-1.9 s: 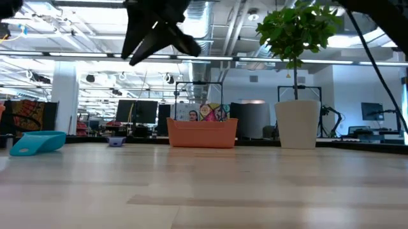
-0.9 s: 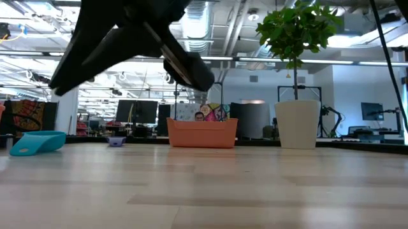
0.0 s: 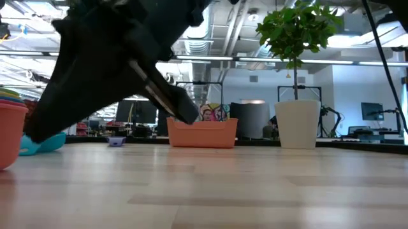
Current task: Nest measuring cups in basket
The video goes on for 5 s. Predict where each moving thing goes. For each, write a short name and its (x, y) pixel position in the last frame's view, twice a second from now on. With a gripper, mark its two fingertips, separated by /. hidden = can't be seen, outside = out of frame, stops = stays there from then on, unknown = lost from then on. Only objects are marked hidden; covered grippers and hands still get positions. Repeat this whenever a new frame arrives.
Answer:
teal measuring cup: (40, 142) (40, 142) (40, 142) (40, 142) (40, 142) (39, 142) (39, 142) (46, 123) (37, 78) (6, 55) (2, 66)
robot's left gripper: outside outside outside (9, 47)/(9, 32) (60, 80)/(66, 75) (46, 115)/(52, 115) (33, 135)/(37, 136) (47, 126)/(47, 126) (61, 70)/(61, 70) outside outside
robot's right gripper: (30, 129)/(31, 130) outside/(0, 104) (6, 106)/(8, 108) (71, 51)/(79, 58) (153, 45)/(157, 49) (178, 75)/(184, 78) (181, 82)/(187, 84) (183, 84)/(188, 86) (214, 78)/(217, 79) (210, 52)/(213, 54) (212, 50)/(214, 52)

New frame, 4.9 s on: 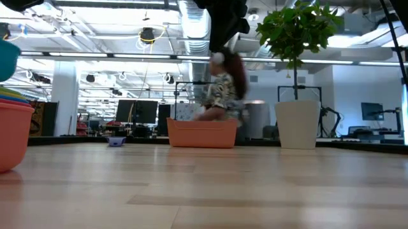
teal measuring cup: (1, 60) (3, 90) (3, 90) (3, 90) (3, 90) (3, 89) (6, 89) (10, 92) (15, 95) stops
robot's right gripper: (211, 51)/(213, 53) (214, 50)/(216, 52) (216, 50)/(218, 52) (223, 60)/(224, 63) (223, 83)/(223, 85) (183, 70)/(185, 73) (144, 88)/(145, 89) (98, 158)/(99, 159) (60, 111)/(61, 113) (52, 95)/(53, 97) (93, 110)/(94, 112)

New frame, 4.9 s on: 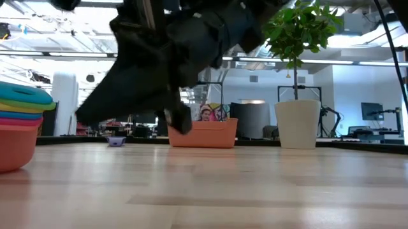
purple measuring cup: (115, 141) (115, 141) (115, 141) (115, 141) (116, 137) (116, 127) (112, 112) (91, 80) (69, 47) (45, 25) (10, 50)
robot's left gripper: outside (52, 22)/(53, 20) (94, 74)/(94, 74) (101, 103)/(108, 103) (106, 129)/(113, 129) (112, 134)/(115, 134) (105, 100)/(106, 100) (101, 64)/(101, 64) (103, 68)/(103, 68) (29, 34)/(29, 34) outside
robot's right gripper: (77, 117)/(78, 118) (140, 46)/(141, 48) (217, 72)/(219, 75) (219, 74)/(221, 77) (222, 77)/(224, 80) (225, 80)/(228, 83) (224, 77)/(226, 80) (232, 75)/(233, 79) (234, 71)/(234, 75) (228, 72)/(229, 76) (227, 71)/(229, 75)

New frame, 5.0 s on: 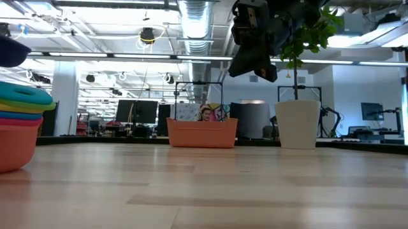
purple measuring cup: (8, 52) (10, 54) (5, 73) (0, 78) (0, 82) (0, 83) (3, 84) (6, 86) (9, 88) stops
robot's right gripper: (227, 71)/(229, 75) (227, 71)/(229, 75) (227, 71)/(229, 75) (227, 71)/(229, 75) (211, 59)/(213, 65) (159, 75)/(161, 86) (63, 106)/(70, 118) (41, 92)/(49, 107) (73, 74)/(77, 88) (92, 41)/(99, 86) (41, 15)/(56, 96)

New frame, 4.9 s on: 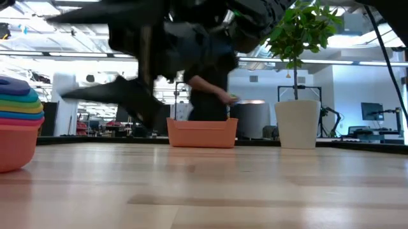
teal measuring cup: (13, 97) (15, 99) (38, 104) (38, 99) (38, 97) (47, 84) (91, 40) (133, 55) (183, 75) (202, 83) (203, 90)
purple measuring cup: (9, 88) (10, 88) (38, 94) (38, 90) (40, 89) (50, 77) (92, 34) (133, 52) (183, 72) (202, 81) (203, 87)
stack of colourful measuring cups: (13, 132) (20, 132) (32, 132) (33, 130) (35, 127) (44, 112) (86, 64) (136, 76) (186, 87) (205, 94) (207, 99)
robot's left gripper: outside outside outside outside outside outside (39, 11)/(39, 11) (48, 15)/(48, 15) (62, 14)/(62, 14) (79, 36)/(79, 36) (91, 46)/(91, 46)
robot's right gripper: (55, 17)/(68, 95) (10, 49)/(34, 131) outside/(26, 138) (6, 73)/(28, 129) (13, 87)/(23, 114) (27, 67)/(33, 91) (89, 24)/(85, 38) (116, 41)/(114, 53) (173, 66)/(173, 75) (191, 74)/(192, 82) (192, 82)/(193, 90)

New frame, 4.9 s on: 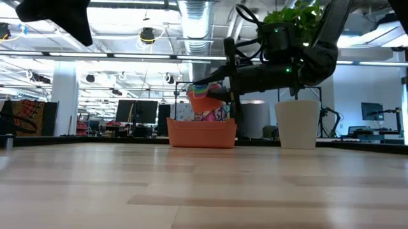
teal measuring cup: (202, 90) (205, 87) (208, 83) (213, 82) (206, 81) (195, 83) (187, 88) (186, 88) (185, 87) (185, 90) (193, 106)
purple measuring cup: (202, 88) (205, 84) (208, 80) (212, 80) (206, 79) (194, 81) (187, 85) (186, 85) (184, 85) (185, 88) (193, 104)
stack of colourful measuring cups: (206, 100) (209, 98) (213, 96) (220, 97) (214, 95) (201, 97) (193, 102) (190, 101) (188, 100) (188, 103) (195, 118)
robot's left gripper: (92, 44)/(92, 44) (97, 52)/(97, 52) (117, 58)/(117, 58) (126, 85)/(126, 85) (121, 81)/(121, 81) (113, 70)/(113, 70) (121, 68)/(121, 68) (124, 73)/(124, 73) (110, 73)/(110, 73) (101, 68)/(101, 68) (94, 68)/(94, 68)
robot's right gripper: (192, 82)/(193, 91) (197, 87)/(198, 94) (187, 78)/(190, 86) (195, 76)/(198, 86) (191, 82)/(194, 91) (182, 81)/(185, 89) (167, 88)/(169, 98) (165, 93)/(167, 102) (176, 101)/(178, 108) (171, 77)/(171, 85) (184, 95)/(185, 102)

